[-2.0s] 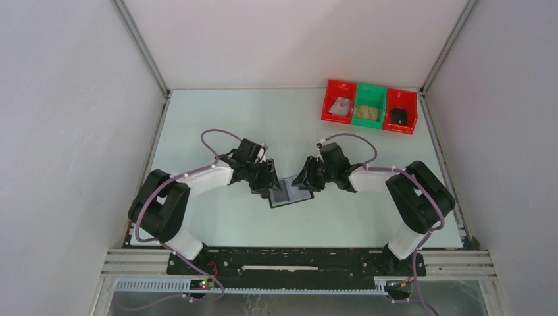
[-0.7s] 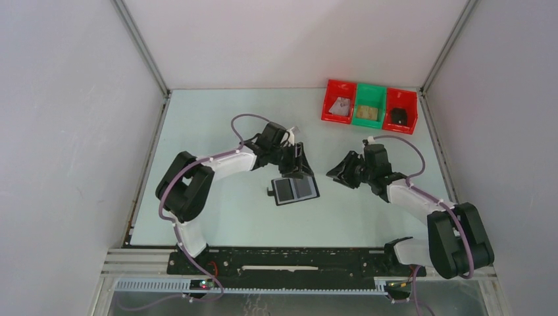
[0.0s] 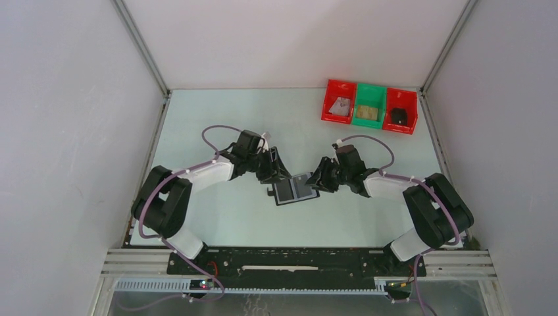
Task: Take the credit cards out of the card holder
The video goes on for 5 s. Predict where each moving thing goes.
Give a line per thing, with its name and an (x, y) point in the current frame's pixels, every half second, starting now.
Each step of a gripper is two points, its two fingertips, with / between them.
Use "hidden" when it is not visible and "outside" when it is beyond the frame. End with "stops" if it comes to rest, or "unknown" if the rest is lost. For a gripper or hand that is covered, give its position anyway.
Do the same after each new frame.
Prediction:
black card holder: (295, 189) (294, 189) (293, 189) (291, 188) (288, 187) (284, 187) (284, 187) (280, 186) (275, 186) stops
black credit card: (303, 186) (302, 186) (301, 187) (298, 186) (293, 186) (288, 185) (286, 185) (283, 185) (279, 184) (276, 184) (273, 184)
robot's left gripper: (282, 181)/(290, 177) (282, 180)/(290, 176) (282, 180)/(291, 176) (282, 180)/(290, 177) (276, 176)/(284, 172) (263, 171)/(271, 166) (261, 174)/(269, 169) (260, 176)/(268, 171) stops
robot's right gripper: (306, 183)/(312, 186) (307, 185)/(313, 188) (305, 185)/(312, 188) (297, 186)/(303, 188) (290, 184)/(296, 186) (283, 182)/(289, 184) (279, 182)/(285, 183) (277, 183)/(284, 185) (281, 184)/(281, 184) (270, 183)/(276, 183) (269, 184)/(276, 184)

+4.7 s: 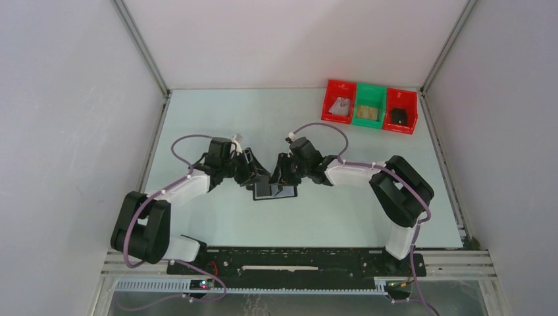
robot's left gripper: (261, 179)/(269, 174) (263, 177)/(271, 171) (262, 173)/(271, 168) (262, 176)/(270, 172) (265, 176)/(267, 175) (265, 177)/(265, 177) (264, 177)/(264, 177) (254, 174)/(261, 171) (266, 172)/(273, 168) (271, 178)/(277, 174) (273, 180)/(279, 176)
robot's right gripper: (269, 183)/(276, 184) (268, 184)/(274, 185) (266, 184)/(271, 185) (264, 183)/(270, 183) (263, 182)/(269, 182) (266, 179)/(271, 180) (276, 179)/(281, 180) (286, 179)/(289, 180) (286, 174)/(287, 174) (280, 179)/(281, 179) (289, 175)/(291, 176)

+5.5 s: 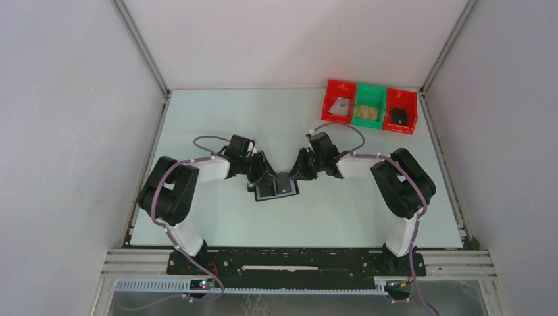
robot's left gripper: (273, 182)/(279, 178) (273, 183)/(279, 179) (274, 184)/(280, 179) (274, 183)/(280, 179) (274, 184)/(280, 180) (273, 187)/(275, 186) (273, 187)/(274, 185) (273, 186)/(273, 186) stops
robot's right gripper: (289, 177)/(291, 178) (290, 177)/(293, 178) (286, 177)/(289, 178) (287, 179)/(290, 180) (285, 181)/(287, 182) (282, 182)/(284, 182) stops

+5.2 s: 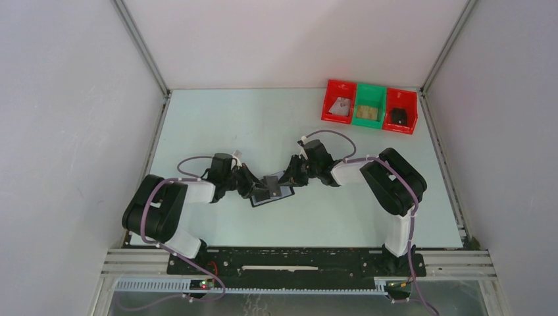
black credit card: (273, 186) (269, 186) (264, 184) (265, 177) (268, 172) (277, 161) (301, 138) (336, 127) (373, 119) (397, 115) (397, 117)
robot's left gripper: (268, 187)/(268, 187) (265, 187)/(265, 187) (259, 185)/(259, 185) (260, 178)/(260, 178) (264, 171)/(264, 171) (264, 170)/(264, 170) (260, 174)/(264, 171) (252, 166)/(260, 163) (252, 170)/(261, 167) stops
robot's right gripper: (279, 182)/(281, 183) (280, 182)/(281, 183) (281, 181)/(284, 182) (276, 172)/(282, 176) (271, 172)/(274, 176) (270, 170)/(271, 172) (289, 154)/(289, 154) (393, 110)/(393, 110) (404, 104)/(404, 104) (394, 117)/(396, 117) (406, 104)/(416, 107)

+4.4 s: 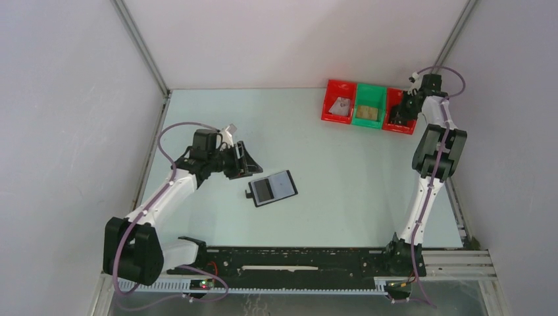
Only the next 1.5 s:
robot's left gripper: (252, 173)/(261, 169) (251, 173)/(260, 170) (223, 145)/(236, 143) (193, 141)/(209, 137)
robot's right gripper: (394, 118)/(394, 118) (399, 111)/(408, 114) (377, 78)/(405, 79) (347, 148)/(370, 148)

